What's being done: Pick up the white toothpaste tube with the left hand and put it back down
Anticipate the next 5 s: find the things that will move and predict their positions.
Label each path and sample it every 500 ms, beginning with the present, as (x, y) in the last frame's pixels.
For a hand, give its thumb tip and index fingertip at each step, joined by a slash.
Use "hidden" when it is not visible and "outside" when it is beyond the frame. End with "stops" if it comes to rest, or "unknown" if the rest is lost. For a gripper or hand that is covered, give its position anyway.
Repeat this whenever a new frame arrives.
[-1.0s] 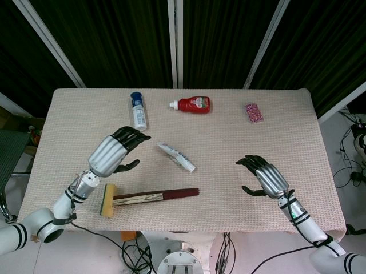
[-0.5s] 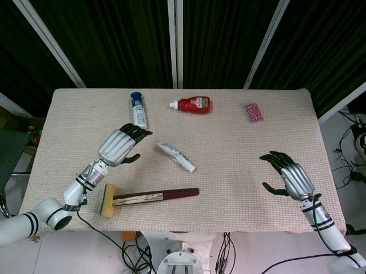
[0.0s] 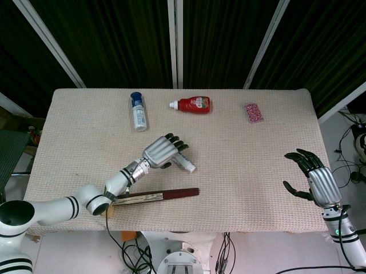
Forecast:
white toothpaste tube: (177, 158) (176, 158) (174, 160) (176, 163) (184, 166) (191, 171) (192, 172) (191, 173) (189, 173) (186, 173) (184, 172)
left robot hand: (170, 164)/(188, 146) (175, 165)/(189, 151) (172, 166)/(184, 155) (173, 168)/(180, 157) (185, 168)/(183, 161) (193, 173)/(191, 166) (194, 174)/(191, 167) (193, 175)/(190, 167) (190, 175)/(188, 168) (186, 174)/(186, 168) (185, 173)/(185, 167)
right robot hand: (284, 182)/(284, 155) (284, 182)/(285, 156) (282, 182)/(284, 157) (275, 181)/(274, 158) (249, 177)/(243, 159) (220, 174)/(211, 160) (214, 173)/(205, 162) (211, 173)/(202, 163) (210, 174)/(202, 165) (209, 173)/(203, 166) (205, 174)/(200, 167)

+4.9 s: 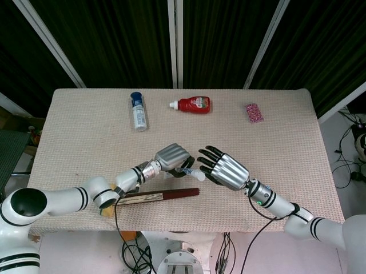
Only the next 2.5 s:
white toothpaste tube: (185, 172) (183, 171) (174, 164) (167, 153) (166, 147) (166, 147)
left robot hand: (185, 174)/(185, 168) (185, 171)/(184, 166) (175, 165)/(176, 159) (156, 155)/(163, 141) (115, 153)/(122, 129) (73, 158)/(72, 130)
right robot hand: (205, 174)/(200, 167) (204, 175)/(199, 168) (227, 168)/(224, 161) (262, 161)/(259, 155) (292, 165)/(293, 149) (308, 175)/(317, 143)

